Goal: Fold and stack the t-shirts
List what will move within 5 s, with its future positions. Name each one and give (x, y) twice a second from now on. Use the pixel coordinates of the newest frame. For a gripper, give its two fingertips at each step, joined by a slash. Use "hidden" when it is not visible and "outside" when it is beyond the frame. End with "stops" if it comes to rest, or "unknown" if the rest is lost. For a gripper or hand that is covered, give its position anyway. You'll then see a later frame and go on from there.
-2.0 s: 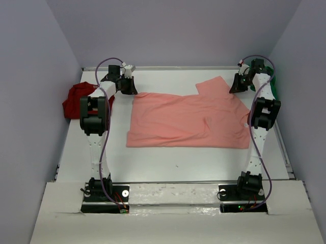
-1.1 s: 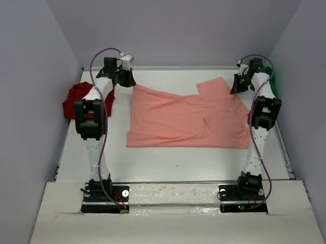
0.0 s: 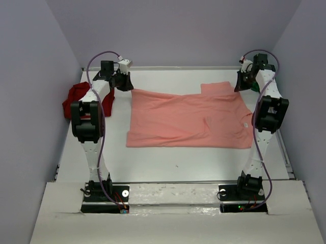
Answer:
salmon pink t-shirt: (192, 119) (192, 119) (191, 119) (191, 119) (191, 120) (192, 122) (192, 124) stops
left gripper: (133, 88)/(132, 90) (132, 88)/(131, 90) (129, 88)/(127, 90) (128, 89)/(126, 91) (128, 91)/(126, 92) (128, 95)/(127, 96) (128, 100)/(127, 102) (128, 100)/(127, 102) (129, 102)/(127, 103) (130, 105)/(129, 107) (132, 108)/(130, 110)
right gripper: (234, 91)/(236, 92) (236, 90)/(238, 91) (237, 91)/(239, 92) (238, 93)/(239, 94) (238, 95)/(240, 96) (237, 100)/(239, 101) (237, 103)/(239, 104) (238, 107)/(239, 108) (237, 111)/(239, 112) (237, 113)/(239, 114) (237, 116)/(238, 117)

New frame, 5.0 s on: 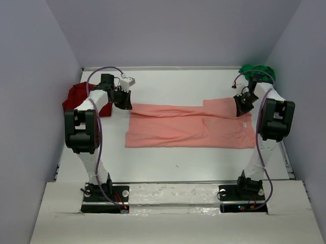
salmon pink t-shirt: (194, 126) (194, 126) (194, 126) (194, 126) (193, 126) (192, 126) (188, 126) (185, 126) stops
left gripper: (132, 108)/(130, 110) (131, 111)/(130, 112) (131, 112)/(130, 113) (132, 113)/(130, 114) (133, 114)/(132, 115) (129, 111)/(127, 111) (126, 112)/(122, 110) (121, 112)/(115, 109) (111, 110)/(104, 108) (105, 113)/(98, 112) (104, 114)/(97, 113)
right gripper: (237, 116)/(238, 117) (237, 116)/(238, 117) (237, 116)/(238, 117) (237, 117)/(238, 118) (236, 117)/(240, 117) (237, 115)/(245, 112) (237, 108)/(246, 105) (235, 101)/(245, 97) (224, 95)/(231, 92) (208, 97)/(215, 94) (207, 98)/(214, 95)

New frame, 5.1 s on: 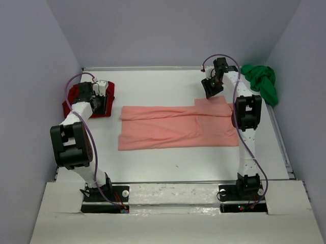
right gripper: (207, 99)/(213, 96) (209, 100)/(213, 98) (210, 101)/(212, 100) (212, 101)/(214, 100) (215, 101)/(216, 100) (215, 103)/(216, 103) (215, 106)/(216, 106) (215, 110)/(216, 110) (215, 120)/(216, 120) (211, 130)/(215, 128) (208, 136)/(212, 133)

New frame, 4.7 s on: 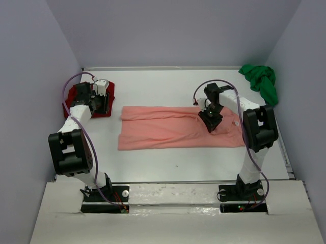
right gripper: (209, 133)/(214, 130) (206, 138)/(211, 135) (204, 139)/(209, 136) (209, 128)/(212, 126) (213, 119)/(215, 118) (212, 121)/(214, 121) (212, 124)/(214, 124) (209, 127)/(211, 127) (210, 129)/(213, 127) (209, 123)/(214, 120) (210, 119)/(216, 116)

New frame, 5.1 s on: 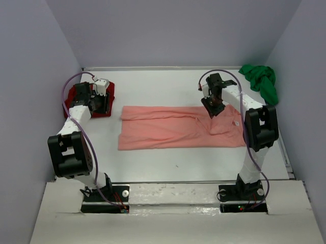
left gripper: (107, 113)/(100, 112) (107, 113)/(100, 112) (107, 113)/(100, 112) (107, 113)/(100, 112) (107, 113)/(100, 112) (107, 113)/(100, 112) (107, 113)/(100, 112) (107, 114)/(100, 113) (107, 114)/(100, 113) (117, 115)/(110, 115) (127, 116)/(120, 118)
right gripper: (211, 118)/(216, 116) (209, 120)/(214, 118) (210, 121)/(212, 120) (209, 121)/(210, 121) (206, 127)/(208, 127) (202, 132)/(204, 131) (196, 141)/(200, 138) (205, 136)/(208, 134) (214, 131)/(215, 130) (222, 133)/(225, 131) (231, 136)/(235, 133)

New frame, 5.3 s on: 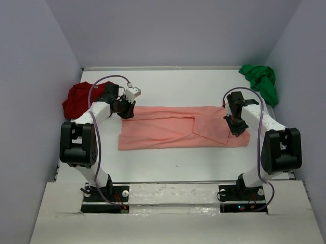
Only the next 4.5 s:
salmon pink t-shirt: (183, 128) (183, 128) (183, 127) (183, 127) (180, 127) (180, 122) (181, 121) (179, 124) stops
left gripper: (132, 117)/(126, 119) (133, 115)/(128, 117) (133, 115)/(130, 116) (132, 117)/(130, 117) (129, 126)/(127, 126) (141, 138)/(139, 138) (152, 143)/(150, 143) (150, 152)/(148, 152) (147, 155)/(144, 154) (128, 122)/(125, 122)
right gripper: (236, 137)/(241, 134) (235, 137)/(239, 134) (234, 138)/(237, 137) (231, 137)/(233, 137) (228, 124)/(229, 124) (218, 104)/(220, 103) (214, 95)/(216, 94) (217, 87)/(224, 84) (223, 89)/(229, 87) (203, 113)/(207, 112)

